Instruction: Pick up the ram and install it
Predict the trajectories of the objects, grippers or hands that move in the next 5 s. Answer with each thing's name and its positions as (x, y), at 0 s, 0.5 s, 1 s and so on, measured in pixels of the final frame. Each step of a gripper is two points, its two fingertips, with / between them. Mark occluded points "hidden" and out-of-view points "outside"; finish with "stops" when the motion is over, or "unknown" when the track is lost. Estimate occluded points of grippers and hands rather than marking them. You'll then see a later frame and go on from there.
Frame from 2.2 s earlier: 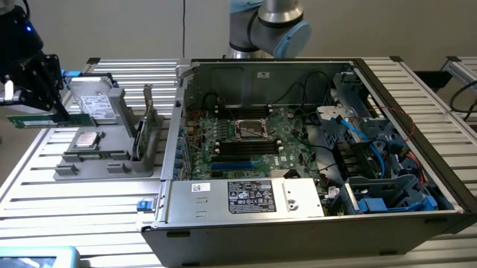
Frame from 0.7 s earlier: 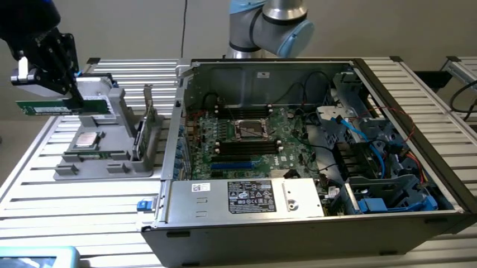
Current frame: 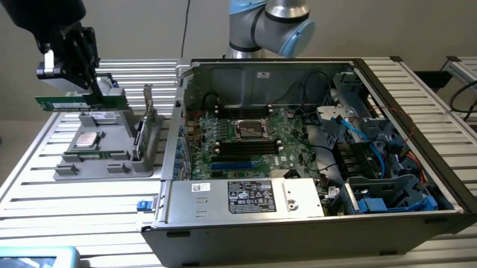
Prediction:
green RAM stick: (82, 103) (94, 102) (107, 102) (121, 102) (140, 102) (155, 101) (169, 101) (182, 100) (195, 100) (210, 99) (226, 98)
gripper: (97, 102)/(96, 103) (110, 101)/(110, 102) (125, 101)/(124, 102) (140, 100)/(139, 102) (154, 100)/(154, 102) (169, 100)/(169, 101) (183, 99)/(183, 101) (198, 99)/(198, 100) (212, 99)/(212, 100) (226, 98)/(226, 100) (239, 97)/(239, 98)

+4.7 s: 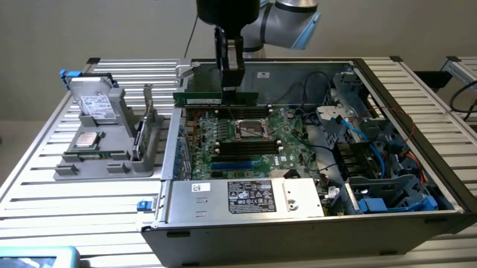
green RAM stick: (216, 99) (230, 97) (240, 95) (249, 94) (254, 93) (256, 91) (257, 89) (256, 87) stops
gripper: (232, 98)/(232, 100) (242, 96)/(243, 97) (252, 94)/(253, 95) (263, 93)/(263, 94) (266, 90)/(267, 92) (268, 88)/(268, 89) (268, 87)/(269, 89) (268, 85)/(268, 86) stops

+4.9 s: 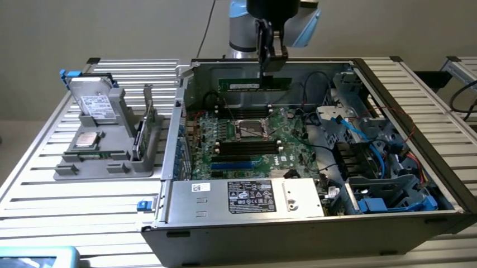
green RAM stick: (255, 85) (255, 86) (254, 87) (254, 88) (254, 91) (253, 94) (253, 98) (252, 101) (252, 105) (251, 108) (251, 111)
gripper: (265, 83)/(266, 84) (265, 84)/(265, 85) (264, 84)/(264, 85) (264, 86)/(265, 87) (264, 90)/(264, 91) (263, 93)/(263, 94) (262, 97)/(263, 98) (262, 100)/(262, 101) (261, 103)/(262, 104) (261, 106)/(262, 108) (261, 110)/(261, 111)

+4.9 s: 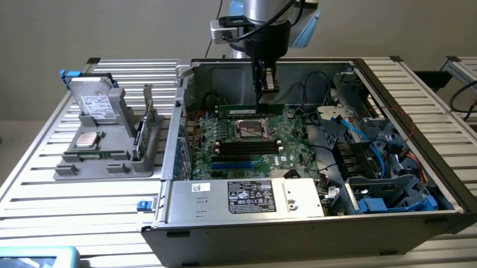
green RAM stick: (251, 111) (251, 114) (251, 117) (251, 119) (252, 122) (252, 125) (252, 128) (252, 130) (252, 132) (253, 134) (252, 136)
gripper: (261, 109)/(261, 110) (261, 112)/(261, 113) (260, 115)/(261, 116) (260, 119)/(260, 120) (260, 122)/(261, 123) (261, 124)/(261, 125) (260, 127)/(261, 128) (261, 130)/(261, 131) (261, 132)/(261, 133) stops

